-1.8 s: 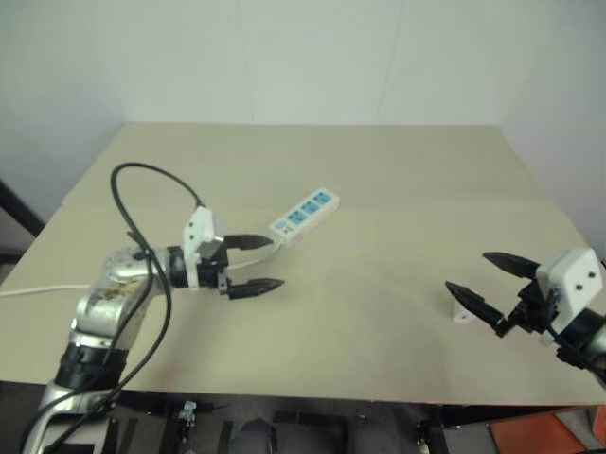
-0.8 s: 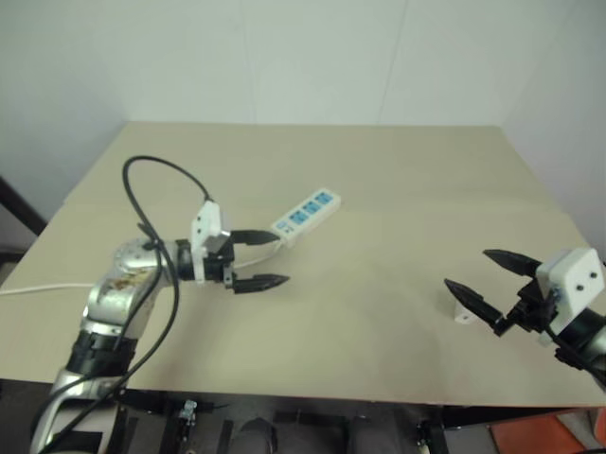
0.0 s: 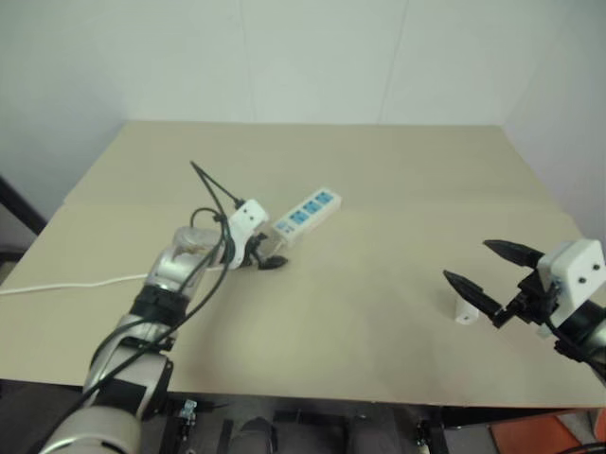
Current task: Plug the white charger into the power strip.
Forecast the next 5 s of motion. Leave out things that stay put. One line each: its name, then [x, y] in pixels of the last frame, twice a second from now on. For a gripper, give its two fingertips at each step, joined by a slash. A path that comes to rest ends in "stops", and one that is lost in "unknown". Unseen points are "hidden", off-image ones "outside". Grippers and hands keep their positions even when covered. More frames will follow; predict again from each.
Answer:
white power strip with blue sockets: [306, 217] [310, 224] [314, 275] [313, 277] [313, 277] [319, 284] [332, 294] [347, 307] stops
left gripper: [254, 236]/[288, 260] [278, 255]/[284, 261] [265, 298]/[270, 309] [285, 238]/[297, 278] [287, 268]/[299, 305] [289, 274]/[301, 307] [300, 281]/[309, 313] [316, 288]/[321, 323] stops
right gripper: [482, 242]/[443, 270] [481, 243]/[441, 273] [477, 242]/[438, 272] [478, 243]/[439, 273] [476, 245]/[437, 275] [476, 239]/[437, 270] [469, 253]/[445, 294] [457, 282]/[458, 337] [463, 294]/[496, 329] [454, 301]/[497, 323] [458, 310]/[488, 321]

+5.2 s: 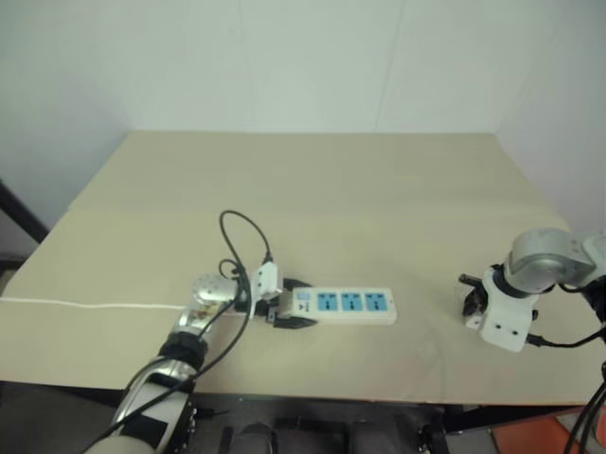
white charger: [476, 314] [428, 311] [391, 275] [356, 283] [335, 285] [331, 285] [332, 287] [337, 288] [330, 289] stops
right gripper: [464, 313]/[486, 319] [415, 305]/[431, 322] [382, 265]/[383, 284] [349, 274]/[343, 291] [330, 276]/[321, 292] [326, 275]/[317, 291] [328, 276]/[318, 292] [331, 278]/[323, 296] [326, 279]/[317, 297] stops

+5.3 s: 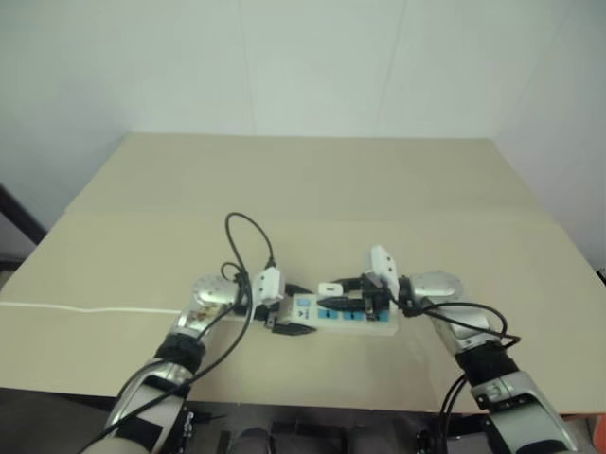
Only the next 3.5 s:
left gripper: [313, 293]/[316, 330] [311, 294]/[315, 330] [311, 294]/[314, 330] [307, 294]/[311, 335] [303, 292]/[299, 334] [279, 275]/[269, 318] [256, 266]/[247, 311] [263, 266]/[255, 311]
right gripper: [325, 285]/[316, 302] [322, 285]/[313, 303] [320, 285]/[313, 319] [323, 284]/[317, 323] [349, 274]/[344, 313] [421, 274]/[411, 317] [481, 281]/[463, 327] [480, 286]/[462, 331]

